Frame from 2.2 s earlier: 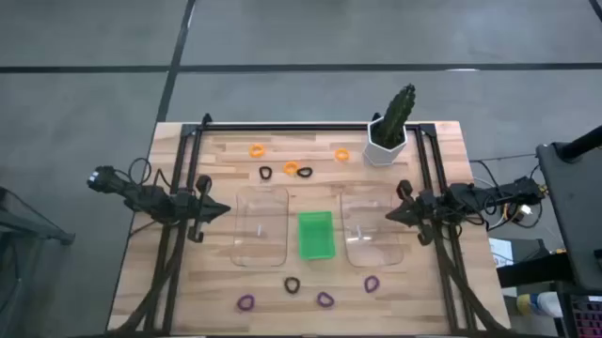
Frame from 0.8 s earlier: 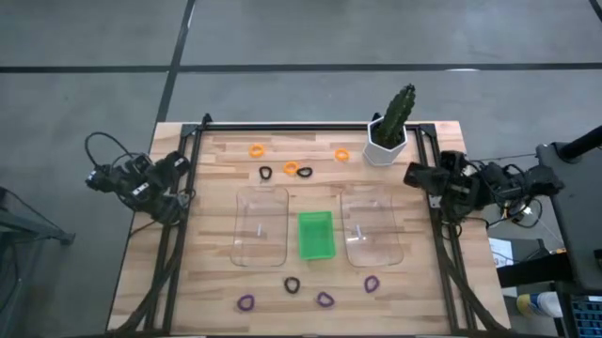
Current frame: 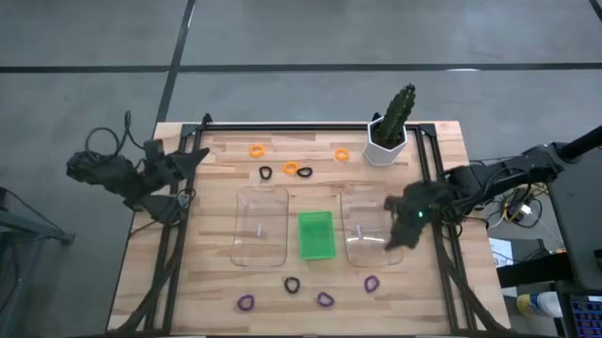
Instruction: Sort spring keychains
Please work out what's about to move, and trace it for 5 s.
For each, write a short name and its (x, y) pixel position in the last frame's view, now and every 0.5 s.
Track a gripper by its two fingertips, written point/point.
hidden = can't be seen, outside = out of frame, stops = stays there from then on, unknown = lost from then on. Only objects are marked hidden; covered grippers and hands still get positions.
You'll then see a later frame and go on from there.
black spring keychain: (265, 173) (265, 173) (265, 173) (265, 173) (265, 173) (263, 171) (262, 160) hidden hidden hidden hidden
robot's left gripper: (221, 157)/(221, 159) (241, 160)/(249, 162) (255, 149)/(263, 152) (257, 161)/(264, 166) (255, 168)/(262, 172) (258, 168)/(259, 169) (260, 154)/(260, 154) (251, 152)/(251, 152) (259, 189)/(259, 189) (266, 214)/(266, 214) (259, 228)/(259, 228)
robot's right gripper: (387, 252)/(388, 252) (408, 276)/(410, 274) stops

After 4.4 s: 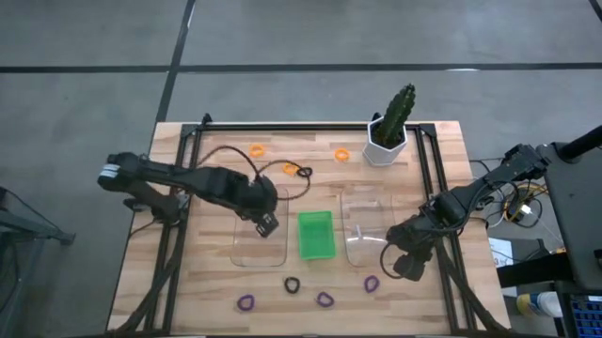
robot's left gripper: (266, 211)/(266, 211) (259, 227)/(259, 227) (260, 229)/(261, 232) (266, 222)/(272, 230) (278, 220)/(283, 227) (299, 254)/(300, 264) (302, 296)/(303, 308) (295, 295)/(295, 307) (294, 292)/(293, 305) (295, 293)/(289, 303) (292, 290)/(286, 299)
robot's right gripper: (408, 277)/(409, 275) (408, 278)/(409, 276) (407, 278)/(408, 276) (402, 281)/(403, 279) (370, 255)/(371, 253) (368, 251)/(368, 249) (372, 255)/(372, 253) stops

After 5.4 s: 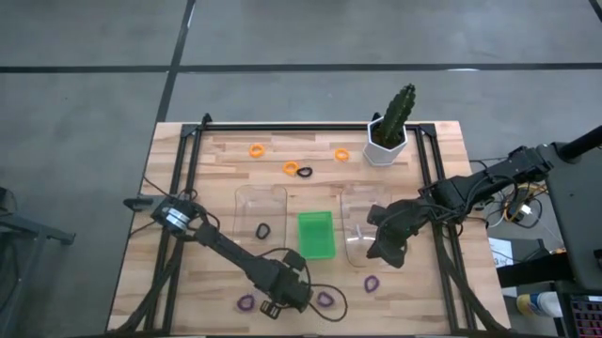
black spring keychain: hidden hidden (273, 298) hidden hidden hidden (256, 226) stops
robot's left gripper: (290, 283)/(286, 292) (293, 290)/(293, 291) (298, 285)/(298, 285) (271, 230)/(271, 230) (251, 221)/(251, 221) (256, 227)/(258, 230) (267, 217)/(271, 223) (278, 193)/(283, 199) (287, 182)/(290, 188) (304, 165)/(306, 172) (306, 178)/(307, 184)
robot's right gripper: (367, 258)/(368, 255) (367, 258)/(368, 255) (367, 258)/(368, 255) (367, 258)/(367, 256) (365, 255)/(365, 253) (365, 255)/(365, 253) (357, 253)/(357, 250) (336, 209)/(337, 208) (322, 198)/(323, 197) (335, 232)/(335, 231) (339, 244)/(339, 242)

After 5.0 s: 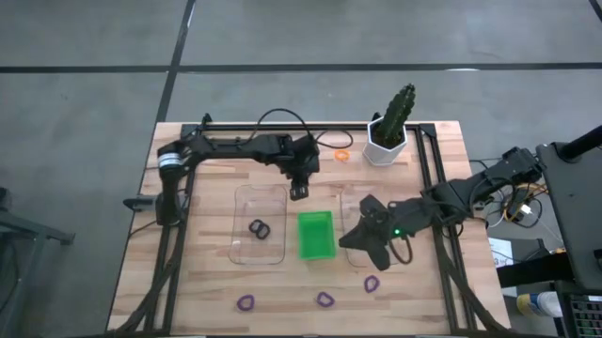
black spring keychain: hidden hidden hidden hidden hidden hidden (275, 196) hidden hidden hidden (265, 222)
robot's left gripper: (306, 178)/(307, 184) (303, 173)/(304, 180) (302, 173)/(303, 179) (303, 176)/(303, 180) (307, 173)/(307, 173) (300, 175)/(300, 175) (268, 207)/(268, 207) (255, 222)/(255, 222) (263, 217)/(266, 224) (280, 213)/(282, 219) (292, 204)/(294, 210)
robot's right gripper: (339, 244)/(339, 242) (339, 243)/(340, 241) (339, 243)/(339, 241) (338, 241)/(338, 239) (338, 240)/(338, 239) (337, 237)/(337, 235) (335, 231)/(335, 229) (333, 225)/(333, 223) (334, 226)/(334, 225) (356, 270)/(356, 269) (395, 297)/(397, 296)

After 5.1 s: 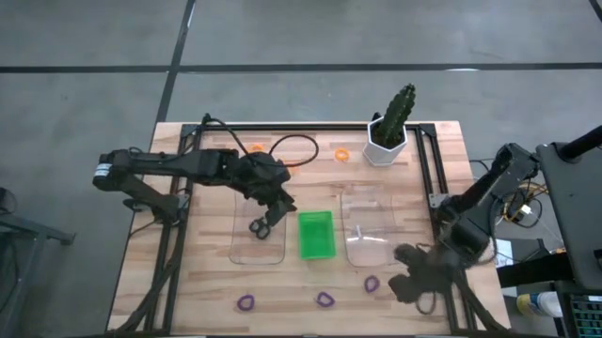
robot's right gripper: (399, 301)/(403, 299) (382, 307)/(392, 306) (371, 303)/(379, 302) (361, 302)/(365, 296) (366, 295)/(371, 288) (371, 307)/(375, 300) (371, 302)/(376, 296) (365, 295)/(369, 289) (366, 293)/(369, 287) (367, 297)/(369, 294) (356, 307)/(356, 307)

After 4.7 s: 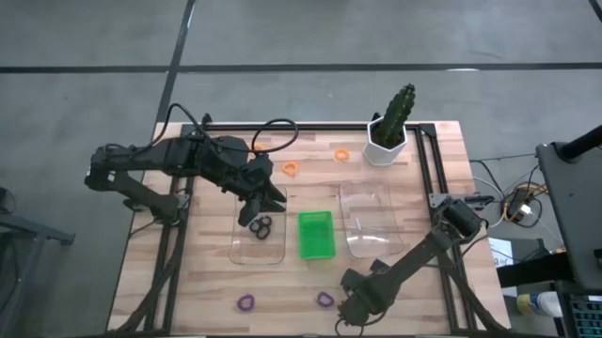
robot's right gripper: (367, 297)/(367, 296) (349, 306)/(349, 306) (349, 239)/(349, 239) (357, 222)/(357, 222) (371, 223)/(371, 223) (367, 227)/(372, 221) (335, 253)/(341, 245) (325, 286)/(332, 283) (328, 300)/(335, 298) (330, 302)/(336, 301) (328, 314)/(335, 312)

